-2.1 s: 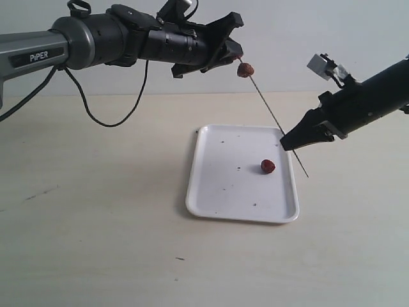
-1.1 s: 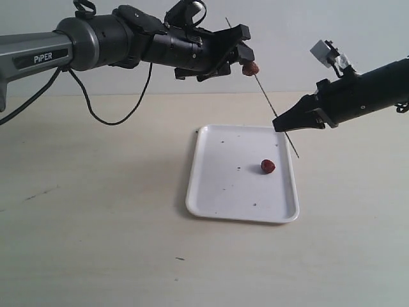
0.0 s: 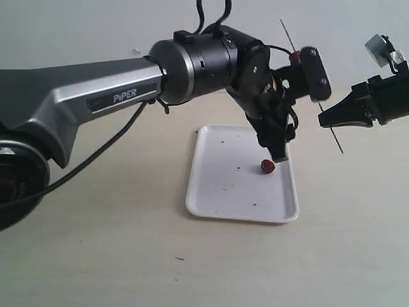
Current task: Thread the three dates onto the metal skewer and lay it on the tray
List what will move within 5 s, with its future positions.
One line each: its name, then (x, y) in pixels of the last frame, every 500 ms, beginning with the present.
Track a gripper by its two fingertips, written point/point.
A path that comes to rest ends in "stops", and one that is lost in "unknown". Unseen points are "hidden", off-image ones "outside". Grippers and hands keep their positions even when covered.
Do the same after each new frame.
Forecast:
thin metal skewer: (312, 86) (313, 94) (314, 96) (313, 95) (313, 98) (317, 119) (325, 147) (327, 156) (325, 160) (322, 167) (319, 165)
dark red date: hidden (303, 77) (302, 77) (302, 76) (301, 79) (301, 101) (304, 132) (304, 140) (300, 142) (297, 149) (294, 148)
dark red date: (296, 58) (297, 68) (297, 69) (296, 68) (295, 72) (294, 94) (293, 125) (291, 132) (287, 135) (284, 142) (281, 140)
dark red date: (268, 166) (268, 166) hidden hidden hidden hidden (236, 92) (230, 96) (229, 99) (229, 100) (233, 99)
robot's left gripper: (276, 113)/(285, 144) (279, 152)/(265, 179) (276, 154)/(261, 180) (274, 160)/(264, 177) (272, 160)/(269, 174) (261, 90)/(271, 92) (230, 89)/(238, 89) (228, 95)/(235, 95) (227, 100)/(233, 101) (227, 101)/(233, 102) (231, 99)/(237, 100)
robot's right gripper: (316, 123)/(317, 123) (322, 132)/(322, 132) (321, 131)/(321, 131) (320, 130)/(321, 131) (320, 130)/(321, 131) (333, 155)/(334, 155) (353, 179)/(353, 179) (358, 190)/(358, 190) (356, 199)/(356, 199) (356, 205)/(356, 205) (351, 205)/(351, 204)

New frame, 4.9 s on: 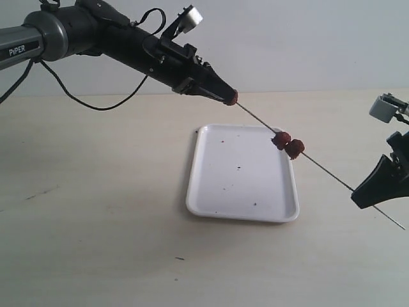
thin metal skewer: (319, 165) (318, 163) (321, 161) (317, 150) (307, 132) (302, 121) (300, 98) (256, 139) (232, 154) (224, 153) (247, 152)
dark red date: (295, 148) (293, 146) (297, 144) (296, 134) (292, 117) (292, 111) (294, 82) (250, 121) (222, 135) (215, 138) (241, 134)
dark red date: (281, 140) (279, 138) (285, 135) (285, 123) (281, 107) (282, 100) (290, 71) (246, 110) (215, 122) (206, 123) (237, 122)
dark red date: (231, 98) (238, 103) (248, 97) (258, 94) (270, 92) (273, 86) (285, 58) (242, 96) (208, 107) (199, 107) (233, 109)
robot's left gripper: (230, 98)/(236, 99) (239, 104)/(245, 106) (249, 101)/(256, 102) (252, 95)/(259, 96) (270, 93)/(277, 92) (262, 98)/(279, 96) (215, 69)/(217, 68) (178, 57)/(178, 57) (77, 50)/(77, 49) (67, 49)/(67, 49) (67, 49)/(67, 49)
robot's right gripper: (351, 205)/(351, 204) (348, 201)/(348, 201) (349, 204)/(349, 203) (349, 194)/(349, 193) (328, 171)/(328, 170) (327, 169)/(327, 169) (305, 134)/(306, 134) (244, 177)/(245, 177) (239, 207)/(240, 207) (237, 209)/(237, 209) (241, 191)/(241, 191)

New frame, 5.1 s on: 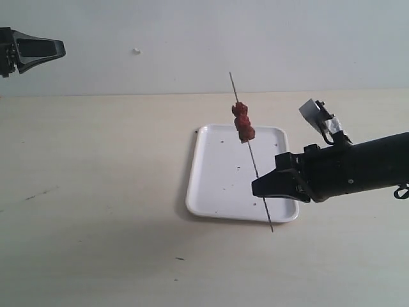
thin metal skewer: (251, 152) (252, 164) (253, 176) (254, 189) stops
dark red date: (247, 133) (248, 146) (249, 159) (250, 172) stops
dark red date: (243, 122) (245, 136) (248, 149) (250, 162) stops
dark red date: (240, 110) (243, 124) (246, 139) (249, 153) stops
robot's left gripper: (67, 49)/(67, 49) (68, 55)/(69, 54) (68, 54)/(68, 54) (68, 54)/(68, 54) (39, 10)/(39, 10) outside outside outside outside outside outside
robot's right gripper: (247, 190)/(248, 190) (251, 189)/(252, 189) (247, 185)/(251, 186) (246, 173)/(261, 178) (277, 128)/(279, 128) (388, 91)/(388, 91) outside stops

